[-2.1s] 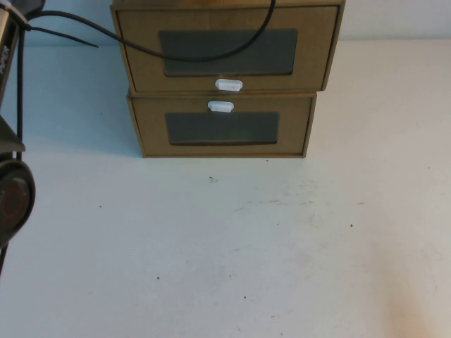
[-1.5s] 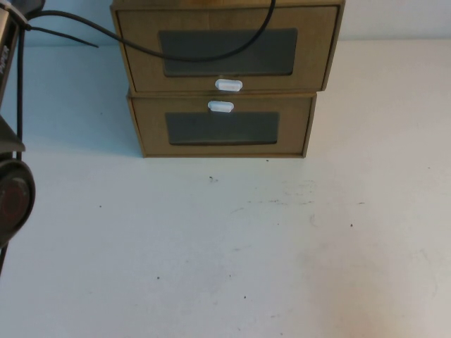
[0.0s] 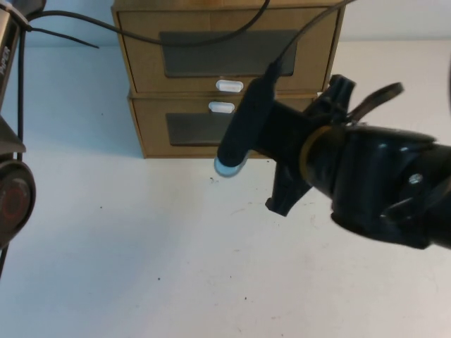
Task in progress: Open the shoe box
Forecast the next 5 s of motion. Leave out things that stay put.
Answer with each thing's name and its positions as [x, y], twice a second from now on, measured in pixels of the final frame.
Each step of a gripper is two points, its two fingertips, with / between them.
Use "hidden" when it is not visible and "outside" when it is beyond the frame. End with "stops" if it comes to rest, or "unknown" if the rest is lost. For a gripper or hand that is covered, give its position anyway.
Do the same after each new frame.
brown cardboard shoe box drawer: [228, 49] [229, 53] [230, 58] [230, 58] [230, 58] [231, 58] [231, 56] [232, 59] [234, 64] [235, 73] [236, 81]
right gripper: [278, 115]/[266, 146] [260, 105]/[251, 136] [242, 96]/[236, 125] [234, 90]/[229, 116] [231, 85]/[227, 106] [231, 86]/[228, 100] [232, 88]/[230, 95] [233, 93]/[232, 101] [235, 102]/[233, 109] [235, 123]/[234, 130] [236, 143]/[235, 150]

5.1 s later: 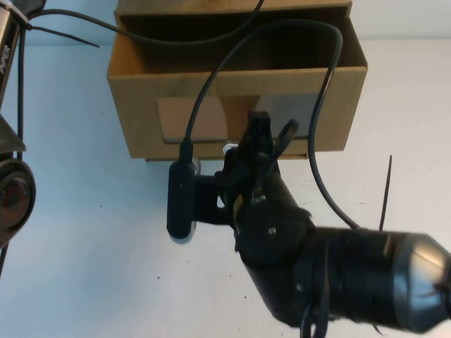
brown cardboard shoe box drawer: [237, 83] [237, 97] [237, 107] [236, 112] stops
right gripper: [236, 147]/[235, 154] [236, 177]/[234, 184] [237, 193]/[233, 208] [240, 191]/[231, 226] [304, 165]/[295, 190] [366, 141]/[358, 151] outside outside outside outside outside

